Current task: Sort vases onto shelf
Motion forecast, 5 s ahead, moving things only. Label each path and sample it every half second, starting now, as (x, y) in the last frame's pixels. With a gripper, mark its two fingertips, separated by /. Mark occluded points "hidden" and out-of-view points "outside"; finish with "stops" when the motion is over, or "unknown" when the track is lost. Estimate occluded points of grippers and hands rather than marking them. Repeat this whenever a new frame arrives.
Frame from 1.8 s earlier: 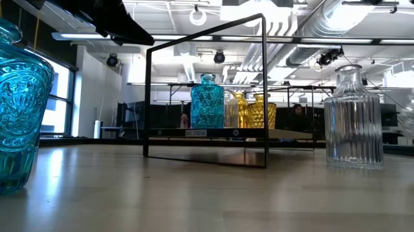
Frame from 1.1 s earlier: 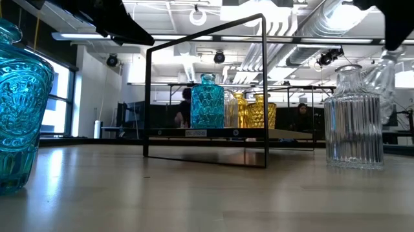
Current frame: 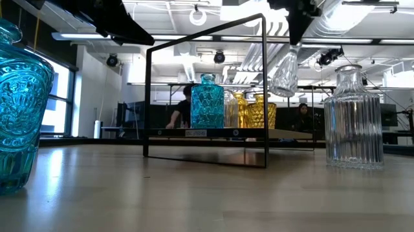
clear teardrop glass vase: (286, 73) (289, 78) (289, 86) (287, 93) (284, 99) (278, 105) (267, 106) (261, 107) (257, 107) stops
robot's right gripper: (293, 45)/(293, 45) (295, 53)/(295, 53) (293, 56)/(293, 56) (288, 67)/(288, 67) (285, 67)/(285, 67) (278, 78)/(278, 78) (269, 81)/(269, 81) (263, 81)/(263, 81) (257, 88)/(257, 88) (255, 88)/(255, 88) (253, 87)/(253, 87)

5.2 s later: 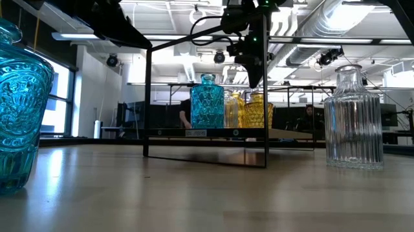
robot's left gripper: (152, 47)/(151, 45) (152, 47)/(151, 45) (152, 47)/(150, 46) (149, 51)/(148, 49) (148, 51)/(147, 49) (119, 15)/(113, 9) outside outside outside outside (68, 15)/outside
robot's right gripper: (252, 88)/(253, 87) (252, 87)/(253, 87) (248, 71)/(250, 70) (258, 48)/(259, 48) (279, 48)/(281, 47) (302, 54)/(303, 53) (304, 52)/(304, 50) (309, 45)/(309, 44) (309, 42)/(309, 41) stops

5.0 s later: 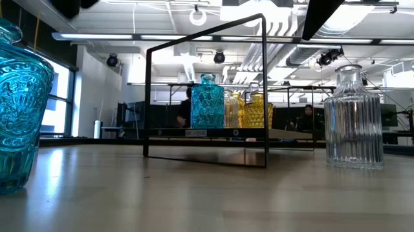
teal embossed medallion vase: (6, 108) (2, 109) (2, 109) (2, 109) (2, 109) (3, 109) (6, 108) (11, 109) (15, 109) (19, 109) (14, 109)
robot's left gripper: (68, 15)/outside (42, 56)/outside (18, 17)/outside outside (37, 11)/outside outside outside outside outside outside outside

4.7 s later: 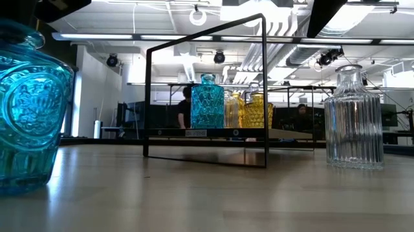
teal embossed medallion vase: (21, 110) (9, 108) (9, 109) (21, 80) (57, 30) (110, 5) (145, 0) (167, 5) (202, 18) (238, 31) (257, 39)
robot's left gripper: outside outside outside outside (34, 2)/(31, 1) outside outside outside outside (237, 6)/(237, 6) (254, 18)/(254, 18)
robot's right gripper: (312, 39)/(312, 38) (312, 39)/(312, 38) (312, 39)/(312, 38) (314, 38)/(314, 37) (314, 38)/(314, 37) (316, 38)/(316, 37) (328, 31)/(328, 30) (327, 31)/(327, 31) (327, 31)/(327, 31) (339, 24)/(339, 25) (368, 60)/(368, 59)

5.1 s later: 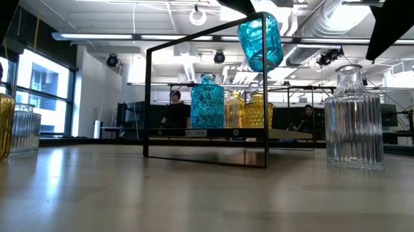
teal embossed medallion vase: (260, 41) (263, 51) (268, 73) (273, 70) (264, 77) (257, 79) (264, 77) (263, 88) (260, 100) (263, 102) (267, 105)
robot's left gripper: (256, 17)/(256, 17) (257, 27)/(257, 27) (263, 52)/(263, 52) (267, 50)/(267, 50) (253, 59)/(253, 59) (247, 59)/(247, 59) (266, 52)/(266, 52) (266, 58)/(266, 58) (260, 69)/(260, 69) (270, 82)/(270, 82) (269, 81)/(269, 82)
robot's right gripper: (370, 60)/(372, 59) (377, 63)/(379, 64) (374, 65)/(376, 66) (380, 63)/(383, 64) (368, 41)/(370, 45) (366, 38)/(367, 42) (369, 37)/(370, 42) (370, 36)/(371, 41) stops

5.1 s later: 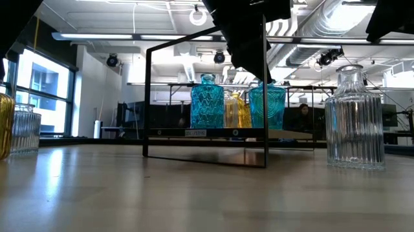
teal embossed medallion vase: (267, 105) (269, 105) (269, 105) (269, 105) (269, 105) (269, 105) (269, 105) (262, 104) (255, 103) (247, 102) (243, 102)
robot's left gripper: (269, 81)/(269, 82) (278, 60)/(280, 63) outside outside outside outside (107, 0)/outside outside stops
robot's right gripper: (370, 33)/(371, 38) (371, 33)/(371, 38) (348, 38)/(349, 39) (303, 43)/(303, 43) (272, 72)/(272, 72) (284, 83)/(284, 83) (283, 107)/(283, 107) (271, 108)/(271, 108) (266, 103)/(266, 103) (261, 99)/(261, 99) (257, 96)/(257, 96)

